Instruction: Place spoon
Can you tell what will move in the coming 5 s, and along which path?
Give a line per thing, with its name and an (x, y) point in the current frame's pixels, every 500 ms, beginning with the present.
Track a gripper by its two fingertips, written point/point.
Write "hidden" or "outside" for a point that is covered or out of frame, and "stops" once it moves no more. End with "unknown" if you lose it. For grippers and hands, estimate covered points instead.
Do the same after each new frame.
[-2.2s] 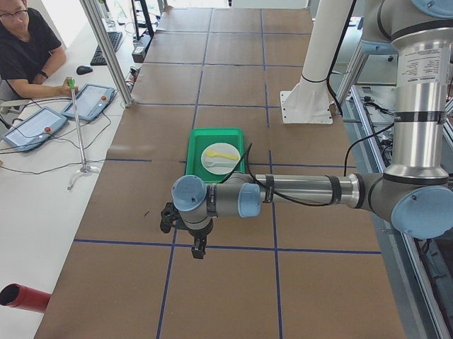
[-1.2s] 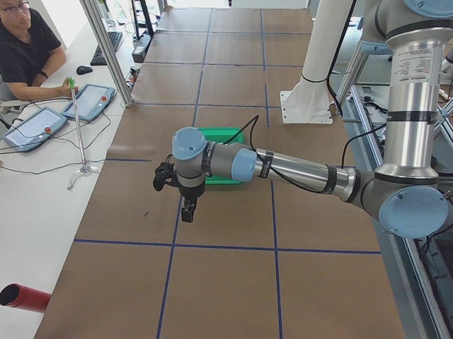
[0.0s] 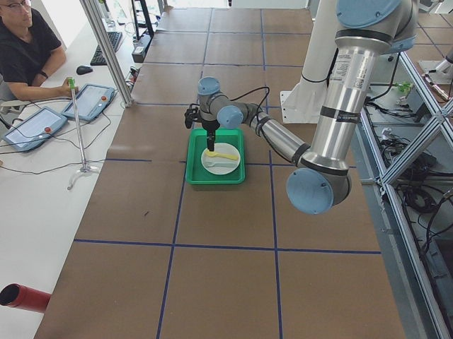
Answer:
yellow plastic spoon: (222, 155) (222, 155) (222, 155) (222, 155) (222, 155) (221, 155) (219, 151) (216, 143) (213, 135) (214, 130) (216, 127)
robot's left gripper: (212, 151)/(213, 136) (214, 156)/(215, 143) (217, 160)/(219, 149) (219, 160)/(221, 150) (220, 161)/(222, 150) (221, 160)/(222, 151) (222, 158)/(222, 155) (221, 150)/(221, 147) (213, 138)/(214, 136) (212, 126)/(213, 124) (217, 129)/(217, 127)

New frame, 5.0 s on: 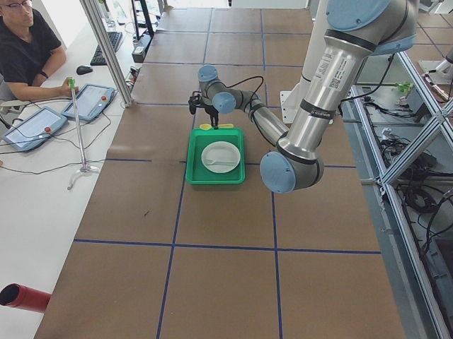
yellow plastic spoon: (216, 126) (219, 132) (222, 136) (221, 137) (221, 137) (221, 137) (221, 137) (221, 137) hidden hidden hidden
robot's left gripper: (217, 129)/(217, 127) (222, 137)/(222, 135) (222, 139)/(222, 137) (222, 139)/(222, 137) (222, 142)/(222, 133) (220, 141)/(220, 130) (213, 135)/(213, 121) (192, 128)/(195, 113) (174, 159)/(182, 142) (193, 223)/(199, 200) (205, 248)/(209, 222)

